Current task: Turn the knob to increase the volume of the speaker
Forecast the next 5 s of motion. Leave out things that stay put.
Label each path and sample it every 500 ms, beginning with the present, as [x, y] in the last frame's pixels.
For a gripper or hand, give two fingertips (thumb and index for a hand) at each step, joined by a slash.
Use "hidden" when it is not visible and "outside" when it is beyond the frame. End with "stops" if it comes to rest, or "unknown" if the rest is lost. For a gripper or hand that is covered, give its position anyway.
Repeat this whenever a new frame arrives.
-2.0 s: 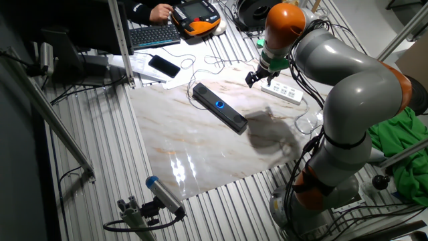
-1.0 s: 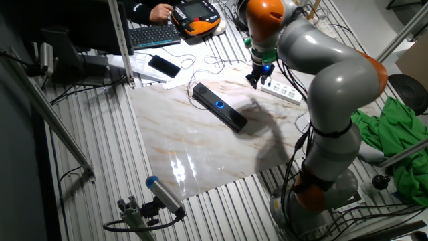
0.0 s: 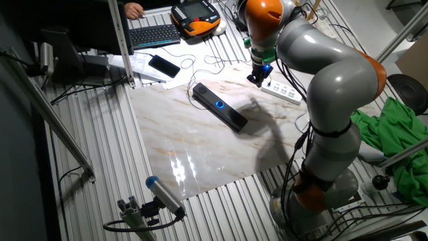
gripper: [258, 87]/[258, 87] [258, 87]/[258, 87] [258, 87]/[258, 87] [258, 87]/[258, 87] [258, 87]/[258, 87] [258, 87]/[258, 87] [258, 87]/[258, 87] [250, 87]/[254, 85] [235, 90]/[240, 88] [225, 97]/[233, 93] [222, 101]/[229, 96]

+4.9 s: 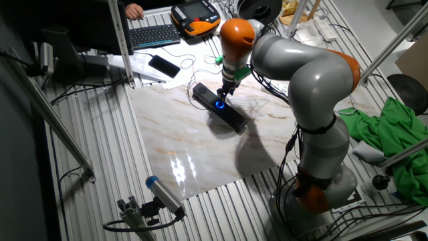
gripper: [223, 100]/[230, 95] [220, 105]/[226, 99] [217, 106]/[224, 101] stops

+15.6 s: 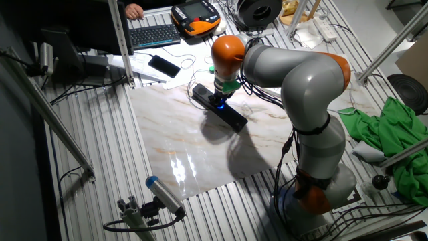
human hand: [142, 11]/[143, 16] [142, 11]/[143, 16] [142, 11]/[143, 16] [147, 11]/[145, 18] [161, 48]/[157, 61] [164, 58]/[162, 71] [165, 57]/[161, 72] [161, 60]/[160, 70] [159, 61]/[161, 68] stops

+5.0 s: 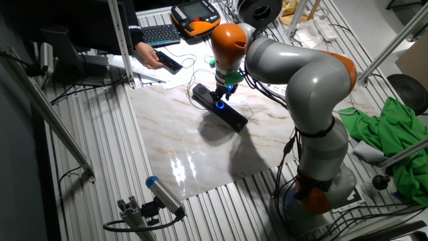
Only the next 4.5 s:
human hand: [158, 60]/[163, 66] [158, 60]/[163, 66] [158, 60]/[163, 66] [159, 60]/[163, 66] [160, 58]/[163, 67] [159, 49]/[159, 61] [152, 16]/[149, 25] [146, 11]/[144, 16] stops

